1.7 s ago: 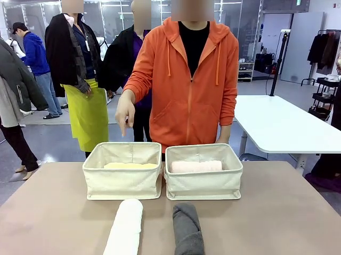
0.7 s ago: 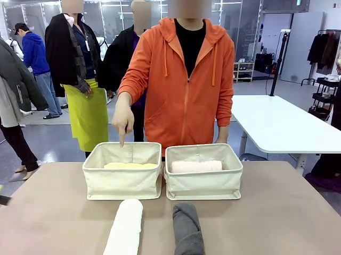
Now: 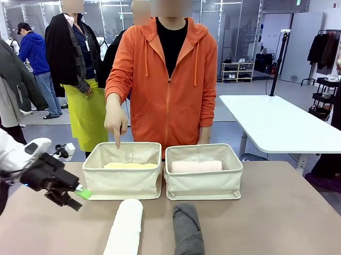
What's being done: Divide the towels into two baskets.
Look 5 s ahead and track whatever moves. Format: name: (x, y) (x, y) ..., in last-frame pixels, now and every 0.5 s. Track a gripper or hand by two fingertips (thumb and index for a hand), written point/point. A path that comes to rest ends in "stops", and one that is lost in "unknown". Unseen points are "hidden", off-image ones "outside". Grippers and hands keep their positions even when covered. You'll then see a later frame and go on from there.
white rolled towel: (124, 232) (124, 232) (124, 232) (124, 232) (127, 234) (130, 236) (119, 223) (107, 210) (100, 193) (98, 168) (107, 149)
robot's left gripper: (86, 198)/(79, 209) (112, 197)/(99, 205) (124, 208)/(109, 214) (133, 220)/(116, 226) (139, 232)/(126, 236) (138, 234)/(132, 236) (137, 217)/(130, 219) (115, 194)/(110, 193) (115, 195)/(110, 194) (108, 167)/(106, 161) (112, 148)/(114, 142)

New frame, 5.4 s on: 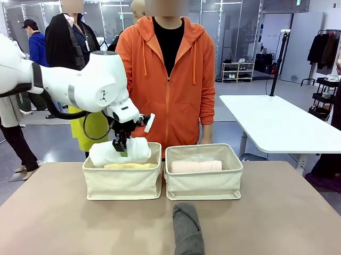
hand on the left: outside outside outside outside outside outside outside (133, 145)/(129, 151) (131, 145)/(127, 151) (130, 145)/(126, 151) (129, 139)/(123, 148)
hand on the right: (200, 146)/(204, 152) (200, 146)/(203, 153) (199, 146)/(203, 153) (198, 146)/(202, 153) (197, 146)/(201, 153) (197, 146)/(201, 152) (197, 146)/(200, 152) (197, 146)/(201, 152) (198, 146)/(202, 152) (200, 146)/(203, 152) (209, 146)/(213, 153)
robot's left gripper: (124, 153)/(126, 146) (126, 165)/(132, 153) (126, 164)/(133, 150) (127, 164)/(134, 149) (127, 164)/(134, 149) (128, 164)/(134, 149) (105, 152)/(108, 146) (38, 155)/(40, 157) outside outside outside

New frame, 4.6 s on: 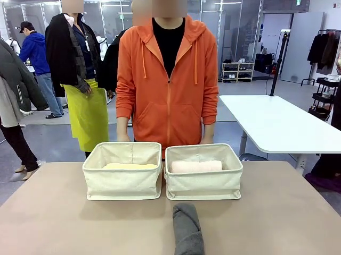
hand on the left: (129, 145)/(125, 151) (128, 137)/(122, 148) (128, 134)/(121, 148) (129, 133)/(122, 147) (125, 131)/(119, 147) (125, 133)/(120, 149) (126, 137)/(123, 153) stops
hand on the right: (200, 146)/(204, 152) (212, 146)/(216, 153) (219, 146)/(223, 153) (215, 146)/(218, 153) (198, 146)/(202, 152) (194, 145)/(198, 152) (194, 145)/(198, 151) (198, 145)/(202, 151) stops
robot's right gripper: outside outside outside outside (328, 192)/(320, 176) (280, 199)/(265, 185) (244, 203)/(227, 191) (221, 207)/(203, 195) (202, 223)/(183, 213) (198, 229)/(178, 221) (192, 231)/(172, 225)

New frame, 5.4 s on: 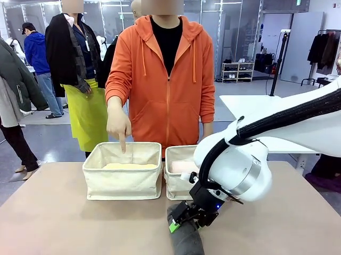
dark gray rolled towel: (185, 235) (184, 235) (189, 231) (192, 215) (194, 216) (179, 182) (144, 161) (122, 154) (127, 154) (129, 159) (128, 162)
hand on the left: (128, 136)/(124, 153) (128, 137)/(124, 153) (129, 137)/(125, 154) (129, 137)/(125, 154) (129, 137)/(125, 155) (129, 137)/(124, 154) (127, 137)/(123, 150) (126, 138)/(121, 146) outside outside outside
hand on the right: (200, 145)/(204, 152) (200, 145)/(204, 152) (200, 145)/(204, 152) outside outside (199, 145)/(202, 152) (198, 145)/(202, 152) (196, 145)/(200, 152) (193, 145)/(198, 152) outside outside
robot's right gripper: (189, 235)/(172, 233) (183, 236)/(174, 235) (187, 230)/(177, 230) (190, 203)/(180, 204) (192, 214)/(182, 215) (180, 181)/(173, 187) (136, 150)/(133, 157) (115, 150)/(115, 158) (125, 149)/(125, 160) (125, 147)/(124, 161) (125, 142)/(124, 158)

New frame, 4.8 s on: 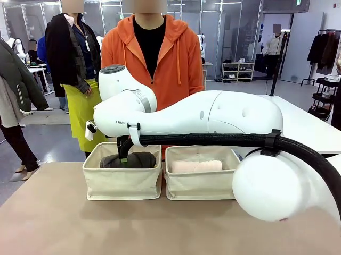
robot's right gripper: (124, 143)/(124, 159) (125, 143)/(124, 160) (125, 143)/(124, 160) (125, 141)/(124, 157) (136, 118)/(130, 132) (170, 124)/(159, 129) (172, 124)/(160, 129) (172, 125)/(160, 128) (186, 126)/(173, 125) (243, 131)/(236, 114) (319, 139)/(325, 113)

